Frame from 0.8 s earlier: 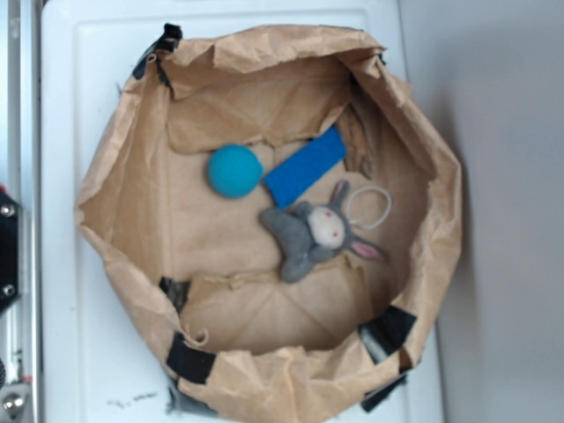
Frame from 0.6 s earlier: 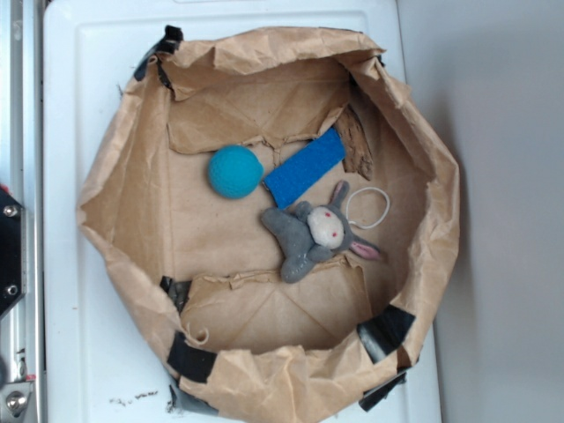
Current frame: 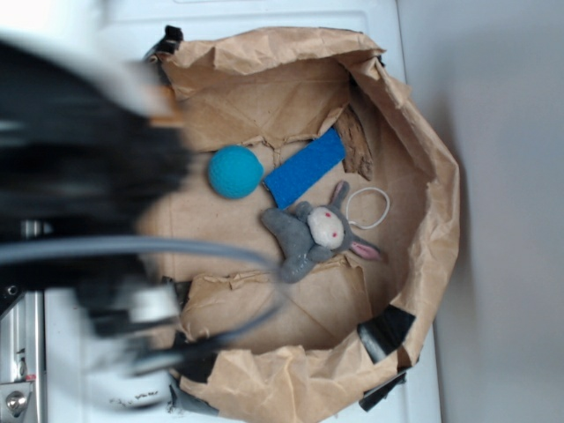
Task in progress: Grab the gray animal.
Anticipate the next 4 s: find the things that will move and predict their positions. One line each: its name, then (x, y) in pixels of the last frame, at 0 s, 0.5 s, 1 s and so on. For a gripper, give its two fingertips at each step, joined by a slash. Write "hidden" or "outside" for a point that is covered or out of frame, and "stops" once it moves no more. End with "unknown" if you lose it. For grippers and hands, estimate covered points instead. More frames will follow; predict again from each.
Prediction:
gray plush bunny: (312, 235) (312, 235) (312, 235) (312, 235) hidden hidden (334, 195) (333, 194) hidden
black robot gripper: (123, 159)/(122, 251) (252, 148)/(255, 239) (242, 178)/(273, 255) (243, 207)/(273, 278) (313, 188)/(329, 257) (339, 181)/(346, 231) (331, 184)/(335, 215) (319, 174)/(323, 204) (298, 148)/(301, 178)

